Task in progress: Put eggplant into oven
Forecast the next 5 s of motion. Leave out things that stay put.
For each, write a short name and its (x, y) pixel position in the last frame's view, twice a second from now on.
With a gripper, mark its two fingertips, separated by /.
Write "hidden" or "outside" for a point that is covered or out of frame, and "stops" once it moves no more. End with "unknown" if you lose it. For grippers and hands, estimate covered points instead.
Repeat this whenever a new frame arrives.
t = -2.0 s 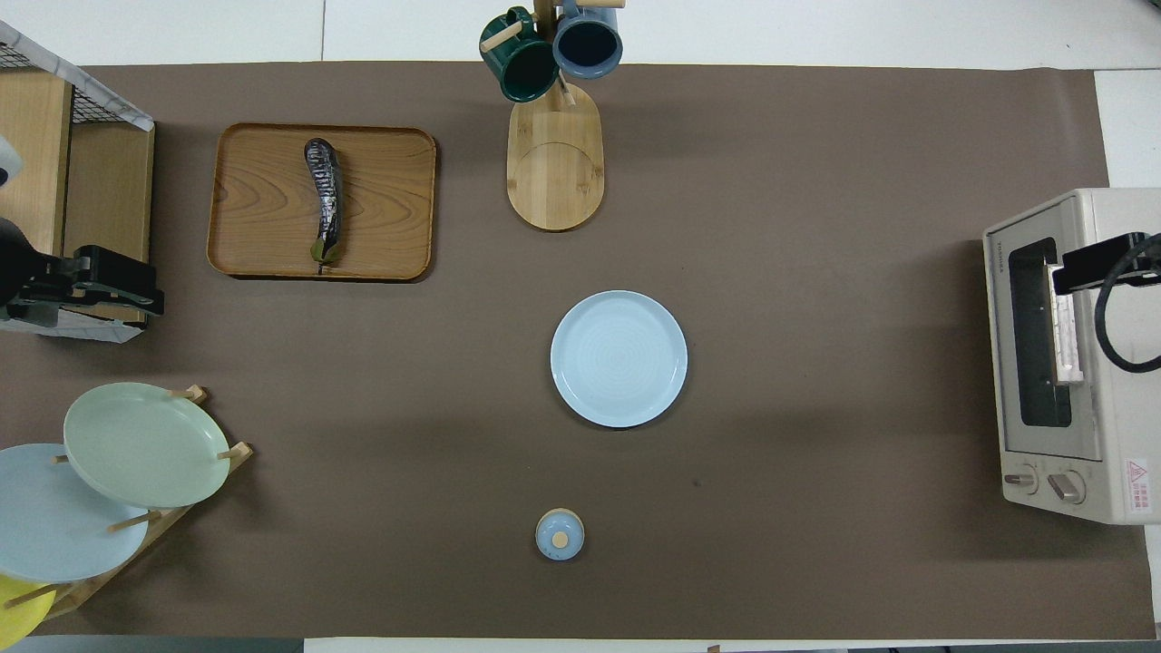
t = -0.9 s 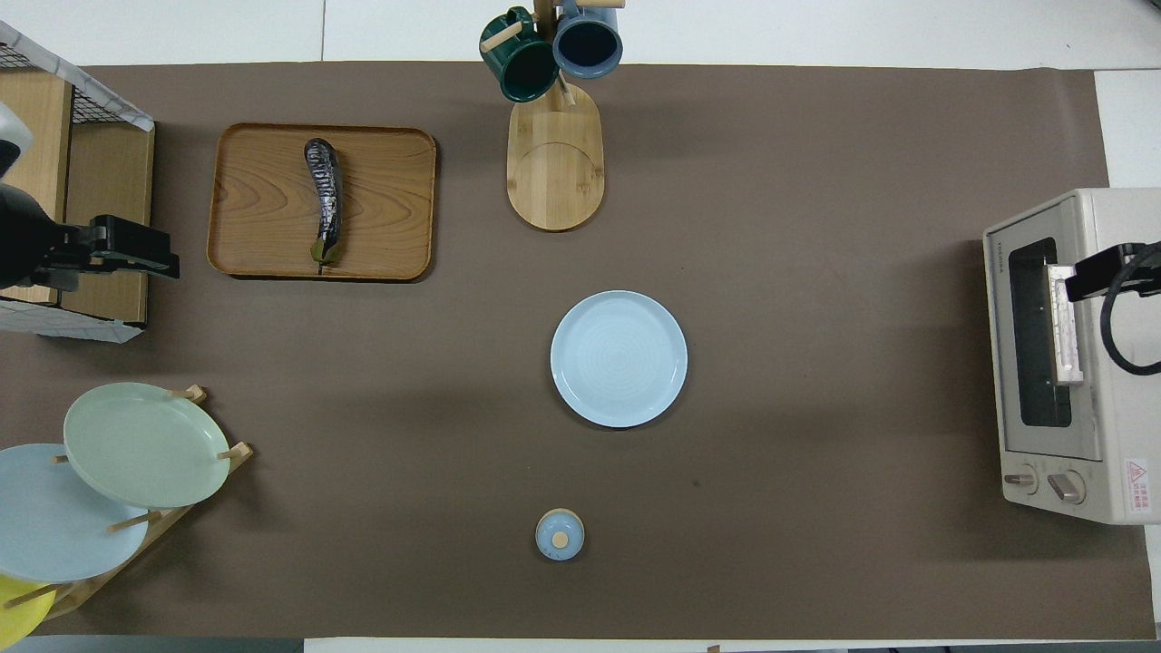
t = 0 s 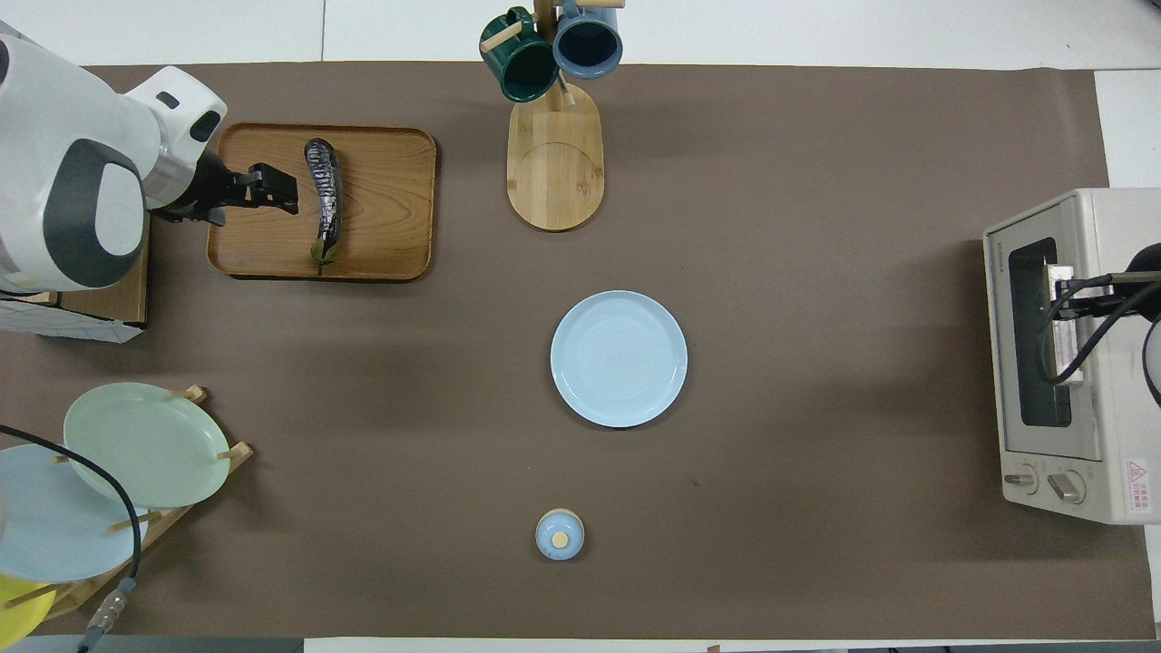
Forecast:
dark purple eggplant: (325, 201) (325, 201) (325, 201) (330, 201) (319, 203) (392, 267) (542, 336) (619, 360) (630, 361) hidden (632, 361)
toaster oven door: (1043, 330) (1042, 330) (1029, 330) (986, 333) (951, 337) (941, 340) stops
robot's left gripper: (292, 200)/(226, 213) (341, 190)/(281, 199) (362, 207)/(303, 210) (343, 210)/(327, 210) (330, 205)/(313, 207) (402, 274)/(381, 278) (573, 346)/(554, 348) (626, 374)/(608, 377) (620, 350)/(572, 357) (422, 259)/(348, 270) (279, 229)/(207, 238)
robot's right gripper: (1059, 310)/(1058, 310) (1055, 317)/(1055, 317) (1034, 318)/(1033, 318) (944, 323)/(944, 323) (884, 327)/(884, 327) (864, 326)/(863, 326) (846, 320)/(845, 320) (836, 288)/(835, 288) (791, 283)/(787, 283) (640, 317)/(623, 317) (533, 335)/(510, 336)

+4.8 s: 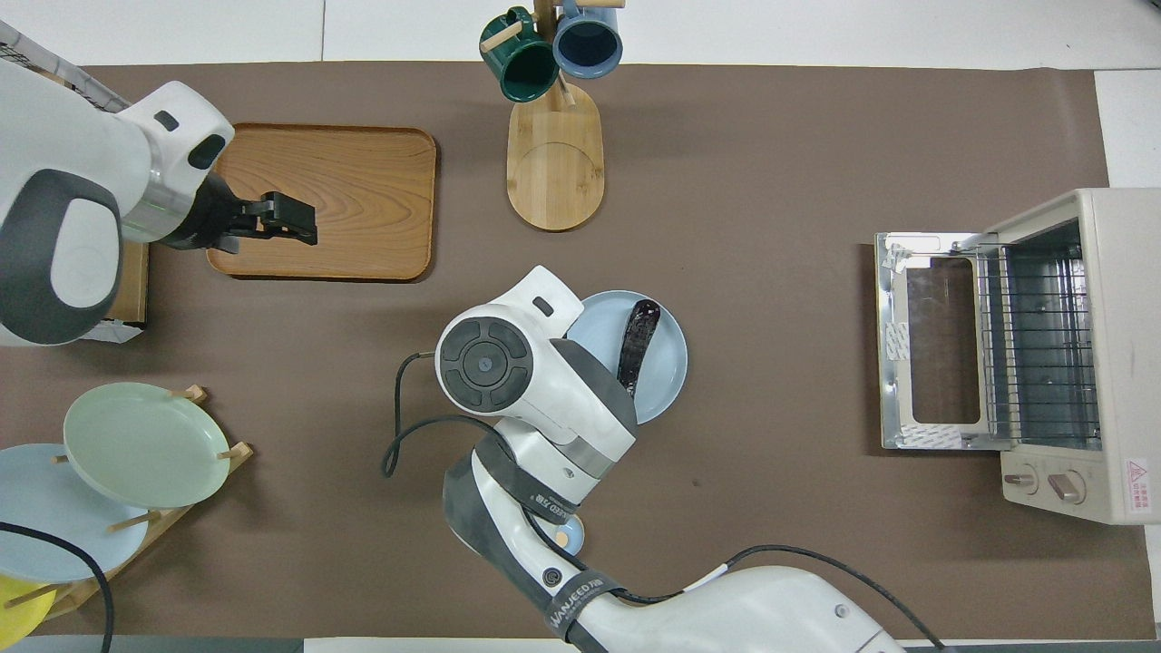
dark purple eggplant: (631, 361) (635, 361) (634, 358) (675, 331) hidden hidden hidden hidden hidden hidden (1063, 310)
light blue plate: (619, 359) (619, 359) (617, 357) (664, 333) hidden hidden hidden hidden (1041, 330) stops
robot's left gripper: (310, 231)/(238, 240) (254, 229)/(177, 236) (184, 270)/(94, 276) (192, 303)/(102, 309) (147, 304)/(47, 310) stops
robot's right gripper: (525, 340)/(505, 341) (555, 321)/(526, 324) (564, 336)/(541, 339) (575, 341)/(573, 341) (763, 291)/(761, 291) (938, 328)/(936, 329) (971, 336)/(967, 337) (969, 317)/(946, 323) (855, 310)/(855, 310) (867, 316)/(866, 316) (890, 305)/(889, 305)

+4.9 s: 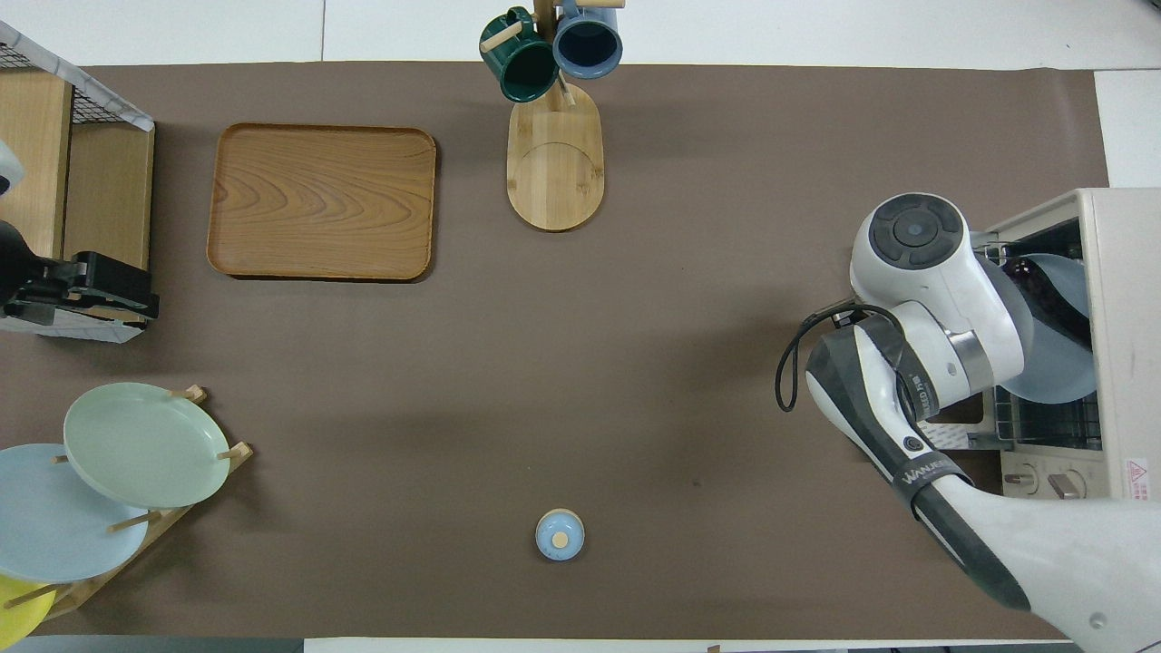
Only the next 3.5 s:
light blue plate: (1050, 328) hidden hidden (1099, 328) stops
toaster oven door: (941, 339) (1024, 331) (1041, 330) stops
robot's right gripper: (879, 310)/(878, 310) (971, 294)/(970, 294) (1050, 315)/(1036, 319) (1159, 305)/(1099, 319) (1159, 296)/(1059, 313) (1140, 293)/(1043, 309) (1153, 288)/(1052, 303) (1135, 277)/(1037, 284)

